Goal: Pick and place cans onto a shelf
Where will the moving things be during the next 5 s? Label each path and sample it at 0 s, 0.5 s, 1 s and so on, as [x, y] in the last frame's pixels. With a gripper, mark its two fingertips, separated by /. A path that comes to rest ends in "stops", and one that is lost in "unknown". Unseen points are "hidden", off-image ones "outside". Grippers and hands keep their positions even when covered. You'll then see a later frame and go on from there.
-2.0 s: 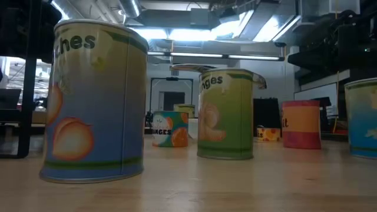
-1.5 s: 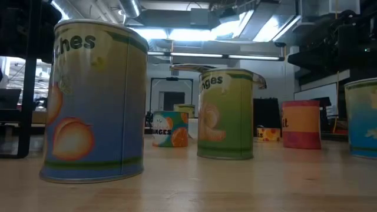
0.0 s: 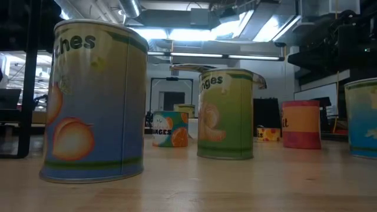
small teal oranges can: [170, 129] [170, 129] [170, 129] [170, 129] [170, 129] [170, 129] [170, 129] [167, 129] [164, 124] [160, 104] [100, 58]
robot's left gripper: [99, 36]/[95, 31] [99, 23]/[93, 12] [128, 12]/[126, 1] [171, 25]/[172, 18] [173, 79]/[174, 75] [170, 108]/[171, 107] [168, 116]/[170, 116] [163, 118]/[164, 118] [163, 118]/[163, 118] [165, 96]/[165, 96] [103, 41]/[103, 41]

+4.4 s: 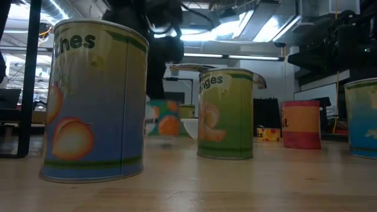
small teal oranges can: [161, 118] [119, 64] [42, 49] [0, 57] hidden hidden hidden hidden hidden hidden hidden
robot's left gripper: [165, 107]/[165, 107] [123, 48]/[123, 48] [29, 38]/[29, 38] outside outside outside outside outside [68, 18]/[70, 14] [104, 41]/[104, 38] [133, 57]/[133, 54]
robot's right gripper: [288, 60]/[288, 62] [288, 60]/[288, 62] [288, 60]/[288, 62] [288, 60]/[288, 62] [288, 60]/[288, 62] [288, 60]/[288, 62] [288, 60]/[288, 62] [288, 60]/[288, 62] [288, 53]/[288, 56] [291, 34]/[290, 44] [275, 65]/[283, 72]

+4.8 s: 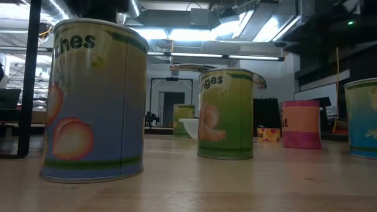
short yellow apple rings can: [269, 134] [269, 134] [269, 134] [269, 134] [268, 134] [269, 134] [252, 109] hidden hidden hidden hidden
robot's left gripper: [130, 55]/[130, 51] [133, 58]/[133, 55] [133, 58]/[133, 55] [133, 58]/[133, 55] [133, 58]/[133, 55] [132, 55]/[132, 52] [106, 31]/[105, 28] [92, 51]/[91, 49] [93, 51]/[93, 49] [90, 51]/[89, 49] [89, 50]/[88, 49]
robot's right gripper: [280, 44]/[283, 53] [273, 85]/[283, 90] [275, 112]/[287, 115] [273, 128]/[285, 130] [273, 133]/[281, 134] [275, 133]/[276, 133] [256, 109]/[256, 109] [214, 50]/[214, 50] [154, 36]/[154, 36] [115, 66]/[115, 66] [106, 97]/[106, 98]

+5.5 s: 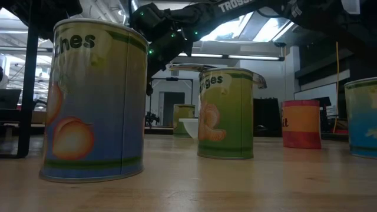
robot's left gripper: [89, 50]/[88, 49] [89, 50]/[88, 49] [89, 50]/[88, 49] [87, 49]/[86, 46] [84, 45]/[82, 42] [103, 43]/[95, 36] [99, 72]/[89, 68] [88, 90]/[78, 88] [86, 108]/[76, 109] [80, 108]/[80, 108] [79, 108]/[79, 107]
robot's right gripper: [104, 97]/[105, 98] [103, 96]/[105, 98] [102, 95]/[106, 99] [108, 92]/[113, 96] [143, 50]/[145, 55] [191, 46]/[190, 53] [205, 65]/[203, 71] stops

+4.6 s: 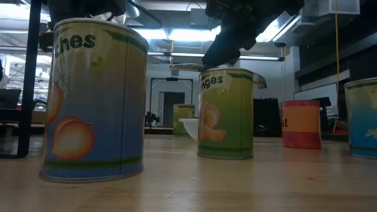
black-framed shelf: [21, 100] [21, 100] [21, 100] [21, 100] [21, 100] [21, 100] [21, 100] [21, 100] [18, 100] [14, 101] [10, 101]
robot's left gripper: [79, 108]/[79, 108] [79, 108]/[81, 107] [85, 104]/[87, 102] [88, 86]/[86, 82] [73, 91]/[66, 89] [75, 99]/[67, 99] [74, 104]/[66, 104] [80, 104]/[73, 104] [77, 104]/[76, 104] [44, 99]/[44, 99] [17, 86]/[16, 85]

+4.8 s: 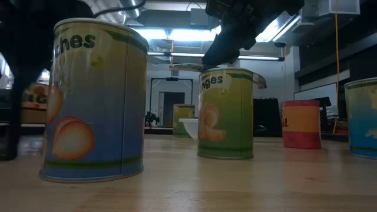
short yellow apple rings can: [37, 97] [32, 97] [28, 98] [28, 98] [28, 97] [26, 97] [23, 96] stops
black-framed shelf: [12, 101] [7, 101] stops
robot's left gripper: [22, 89]/[22, 88] [21, 87]/[14, 84] [26, 81]/[16, 75] [83, 84]/[81, 82] [70, 98]/[68, 97] [55, 96]/[51, 95] [50, 90]/[45, 87] [81, 83]/[78, 81] [118, 71]/[114, 67] stops
robot's right gripper: [203, 63]/[202, 69] [203, 63]/[202, 69] [203, 63]/[202, 69] [203, 63]/[202, 69] [203, 63]/[202, 69] [203, 63]/[202, 69] [203, 63]/[202, 69] [203, 63]/[202, 69] [203, 63]/[201, 70] [182, 46]/[186, 52] [190, 62]/[192, 63]

